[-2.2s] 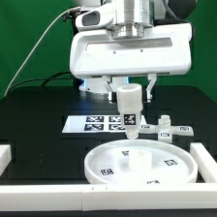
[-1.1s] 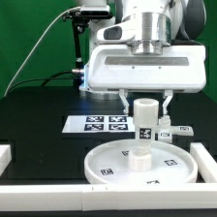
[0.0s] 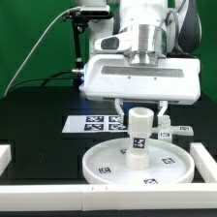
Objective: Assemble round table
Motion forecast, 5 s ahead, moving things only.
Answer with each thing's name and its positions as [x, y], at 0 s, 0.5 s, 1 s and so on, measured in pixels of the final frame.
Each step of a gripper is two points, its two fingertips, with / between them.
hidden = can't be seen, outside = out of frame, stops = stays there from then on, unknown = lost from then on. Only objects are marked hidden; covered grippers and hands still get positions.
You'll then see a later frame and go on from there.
white cylindrical table leg: [140, 133] [143, 134] [144, 134] [141, 134] [140, 134] [142, 135] [144, 136] [146, 136] [144, 136] [141, 135] [141, 136]
white round tabletop: [138, 165] [139, 166] [139, 166] [139, 166] [141, 166] [143, 166] stops
gripper: [128, 125]/[152, 126] [123, 120]/[160, 121] [126, 124]/[164, 123] [123, 127]/[155, 127] [128, 126]/[150, 128] [137, 125]/[149, 131] [141, 124]/[146, 133] [130, 121]/[157, 128] [126, 124]/[162, 126] [130, 126]/[152, 127] [135, 124]/[149, 129]

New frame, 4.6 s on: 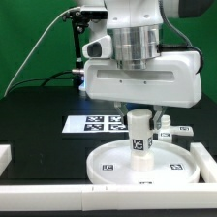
gripper: [130, 125]/[152, 128] [138, 124]/[147, 130] [148, 124]/[147, 131] [135, 123]/[156, 131] [126, 126]/[163, 128] [130, 128]/[161, 127] [133, 126]/[153, 130] [141, 126]/[149, 132] [136, 125]/[164, 132] [132, 127]/[168, 128] [132, 128]/[157, 127]

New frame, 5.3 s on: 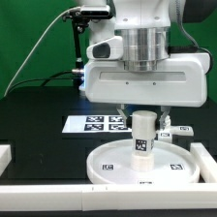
gripper: [133, 127]/[156, 129] [140, 126]/[149, 132] [137, 126]/[151, 133] [129, 127]/[160, 132] [121, 130]/[158, 129] [129, 129]/[151, 130] [138, 127]/[149, 133] [147, 127]/[148, 135] [135, 127]/[160, 135] [125, 129]/[161, 132] [129, 130]/[153, 131]

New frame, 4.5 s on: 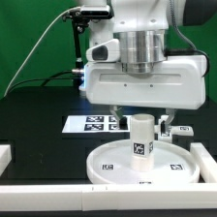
gripper: [125, 129]/[161, 132] [129, 130]/[153, 131] [134, 127]/[148, 133] [142, 128]/[141, 135] [137, 126]/[146, 136] [129, 128]/[157, 133] [125, 132]/[157, 132] [131, 130]/[150, 133] [137, 129]/[144, 135] [146, 129]/[139, 136] [147, 127]/[137, 137]

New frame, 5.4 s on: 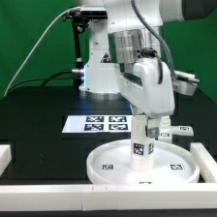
gripper: [141, 125]/[151, 135] [128, 129]/[159, 134] [127, 130]/[160, 134] [134, 130]/[149, 135] [138, 129]/[142, 136] [144, 129]/[137, 136] [146, 128]/[136, 136] [156, 110]/[143, 120] [157, 109]/[145, 120] [177, 91]/[178, 103] [171, 93]/[185, 102]

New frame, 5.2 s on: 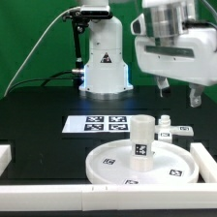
gripper: [168, 99]/[192, 105] [167, 107]/[198, 111] [160, 108]/[194, 108] [159, 110]/[192, 108] [160, 105]/[191, 104] [157, 109]/[186, 109] [153, 113]/[182, 113] [155, 112]/[184, 114] [156, 115]/[184, 114] [156, 113]/[183, 113] [155, 122]/[181, 122]

